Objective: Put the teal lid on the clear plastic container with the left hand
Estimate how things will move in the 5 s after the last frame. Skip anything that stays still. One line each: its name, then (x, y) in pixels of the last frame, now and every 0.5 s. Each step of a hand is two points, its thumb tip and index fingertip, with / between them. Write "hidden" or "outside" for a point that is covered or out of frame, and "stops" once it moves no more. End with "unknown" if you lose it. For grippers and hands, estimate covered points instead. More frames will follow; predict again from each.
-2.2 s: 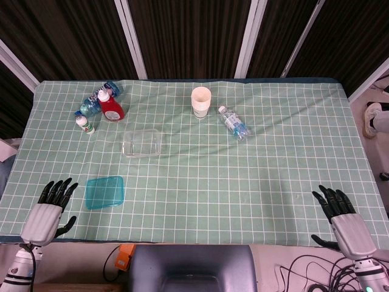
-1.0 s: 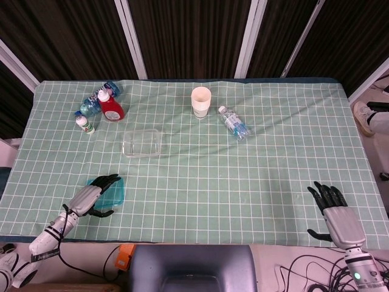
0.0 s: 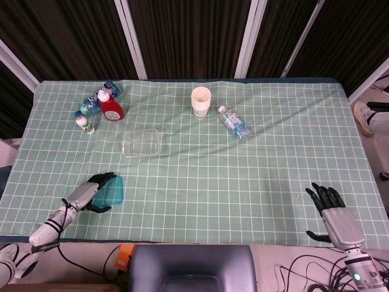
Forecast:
teal plastic lid: (104, 192) (102, 192) (103, 191) (112, 172) (127, 150) (135, 141) (138, 141) stops
left robot hand: (111, 207)/(116, 176) (108, 207)/(113, 174) (109, 207)/(114, 173) (116, 190)/(122, 153) (130, 167)/(138, 132) (139, 157)/(146, 123) (143, 156)/(149, 124) stops
right robot hand: (306, 232)/(306, 189) (306, 232)/(306, 189) (306, 232)/(305, 190) (309, 231)/(308, 188) (311, 227)/(313, 184) stops

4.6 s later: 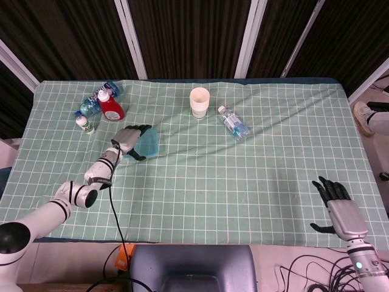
left robot hand: (146, 158)/(151, 126) (144, 159)/(150, 127) (143, 159)/(149, 129) (143, 160)/(149, 130) (141, 165)/(150, 132) (133, 173)/(145, 141) (127, 178)/(139, 147) (127, 178)/(138, 147) (127, 178)/(138, 147) (126, 164)/(134, 131) (126, 162)/(134, 131)

